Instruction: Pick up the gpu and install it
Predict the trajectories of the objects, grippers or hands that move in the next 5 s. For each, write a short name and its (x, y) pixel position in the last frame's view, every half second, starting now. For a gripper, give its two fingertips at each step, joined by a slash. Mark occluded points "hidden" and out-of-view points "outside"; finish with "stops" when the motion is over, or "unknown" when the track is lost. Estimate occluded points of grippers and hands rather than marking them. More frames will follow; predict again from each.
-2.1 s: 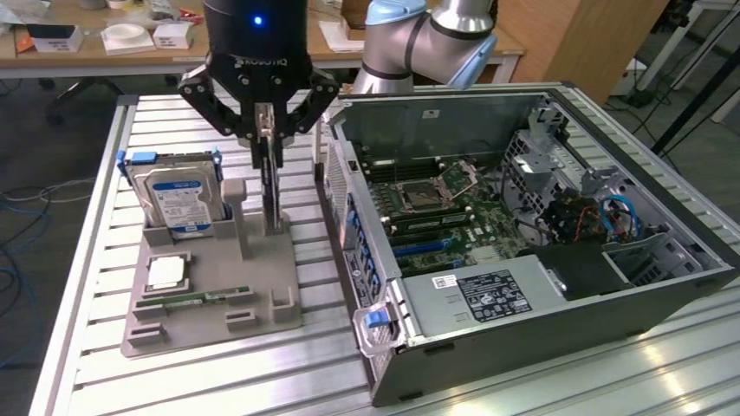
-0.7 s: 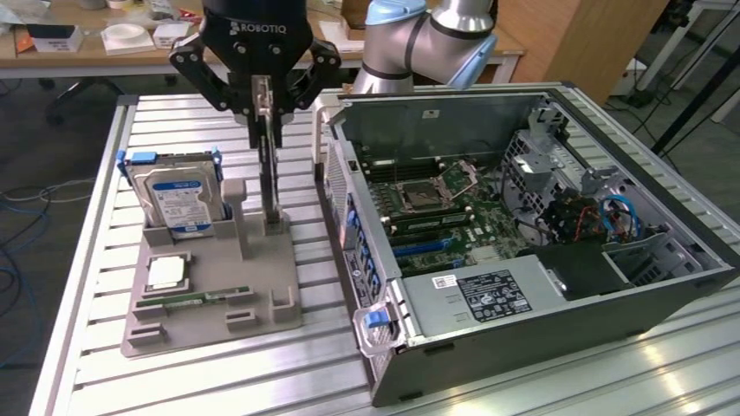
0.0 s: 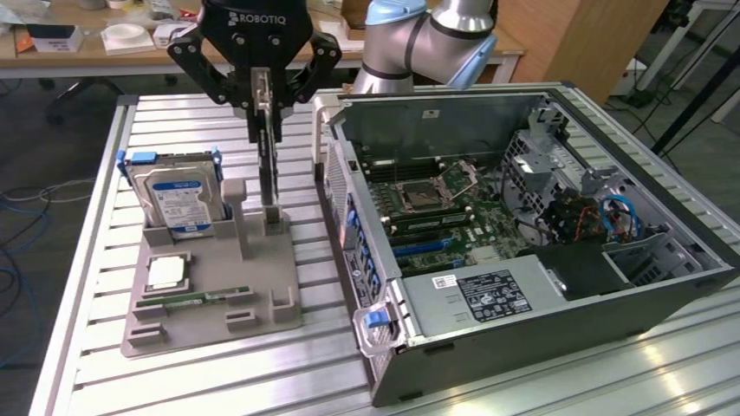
graphics card: (267, 144) (268, 144) (270, 144) (274, 144) (278, 144) (282, 143) (287, 143) (291, 143) (296, 142) (302, 142) (309, 141)
gripper: (274, 141)/(257, 141) (274, 140)/(257, 141) (276, 140)/(259, 141) (280, 140)/(263, 140) (283, 140)/(266, 140) (287, 139)/(270, 140) (292, 139)/(275, 139) (296, 139)/(279, 139) (300, 138)/(284, 139) (306, 138)/(289, 138) (311, 137)/(295, 138)

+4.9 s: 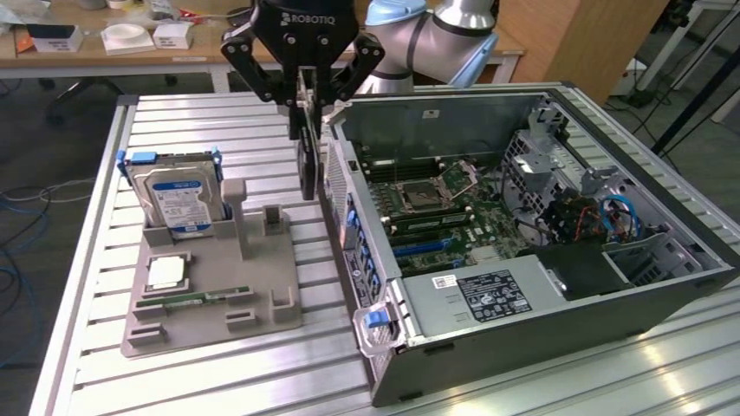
graphics card: (308, 141) (313, 141) (318, 141) (324, 140) (328, 140) (333, 140) (338, 139) (343, 139) (349, 139) (354, 138) (359, 138)
gripper: (310, 137)/(294, 138) (315, 137)/(299, 137) (320, 137)/(304, 137) (325, 136)/(309, 137) (330, 136)/(314, 136) (334, 135)/(319, 136) (339, 135)/(324, 135) (345, 134)/(329, 135) (349, 134)/(334, 134) (354, 134)/(338, 134) (358, 133)/(343, 134)

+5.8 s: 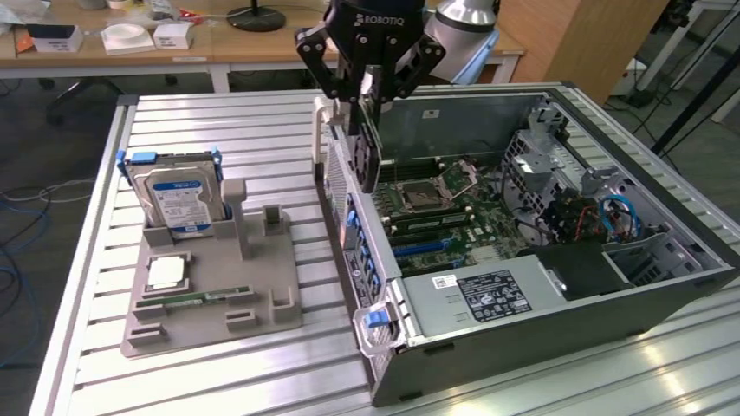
graphics card: (367, 138) (372, 137) (378, 136) (384, 136) (389, 136) (394, 136) (398, 135) (403, 135) (407, 135) (411, 135) (414, 134)
gripper: (365, 133)/(350, 133) (371, 132)/(356, 133) (376, 132)/(361, 132) (380, 131)/(365, 132) (386, 131)/(371, 131) (391, 130)/(377, 131) (395, 130)/(381, 131) (399, 130)/(385, 130) (403, 129)/(388, 130) (406, 129)/(392, 130) (410, 129)/(396, 129)

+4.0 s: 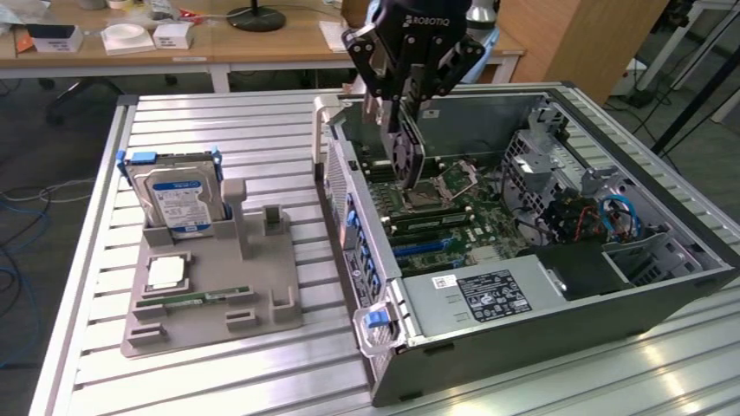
graphics card: (407, 135) (411, 135) (414, 134) (418, 134) (421, 133) (425, 133) (429, 132) (433, 132) (438, 132) (442, 131) (447, 131)
gripper: (403, 129)/(388, 130) (406, 129)/(392, 130) (410, 129)/(396, 129) (413, 128)/(399, 129) (417, 128)/(403, 129) (421, 128)/(407, 128) (425, 127)/(411, 128) (428, 127)/(415, 128) (432, 127)/(419, 127) (437, 126)/(423, 127) (442, 126)/(429, 126)

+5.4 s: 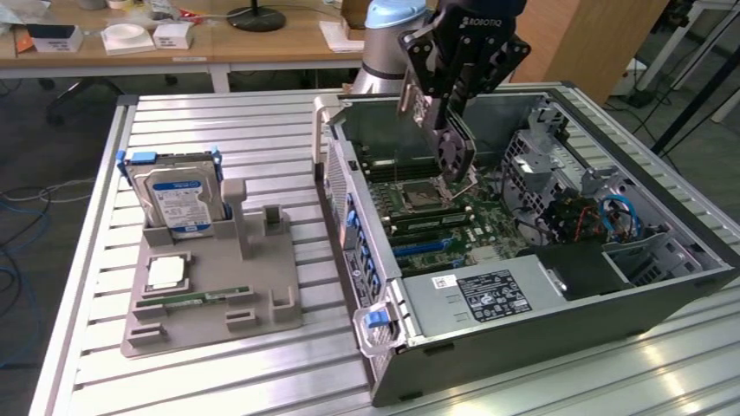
graphics card: (451, 131) (456, 130) (461, 129) (466, 129) (470, 128) (475, 128) (479, 128) (483, 128) (487, 128) (490, 127) (493, 127)
gripper: (446, 125)/(433, 126) (451, 125)/(438, 126) (456, 124)/(443, 125) (461, 124)/(448, 125) (465, 124)/(453, 125) (470, 123)/(457, 124) (474, 123)/(462, 124) (480, 122)/(467, 123) (485, 122)/(473, 123) (489, 122)/(477, 122) (491, 121)/(479, 122)

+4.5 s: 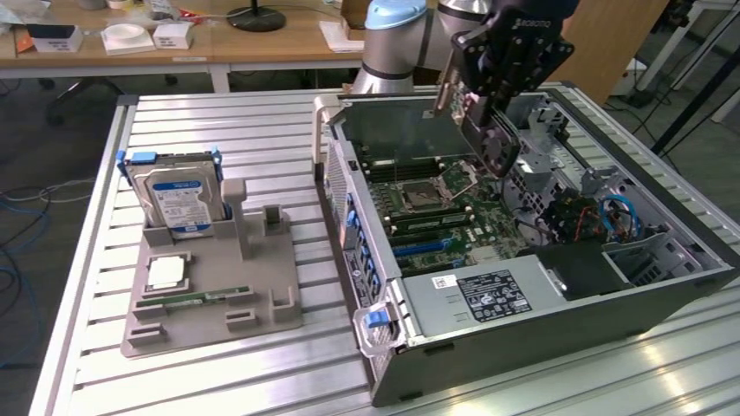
graphics card: (490, 127) (493, 127) (495, 127) (498, 127) (500, 127) stops
gripper: (489, 122)/(477, 122) (491, 121)/(479, 122) (494, 121)/(482, 122) (498, 121)/(487, 122) (502, 120)/(491, 121) stops

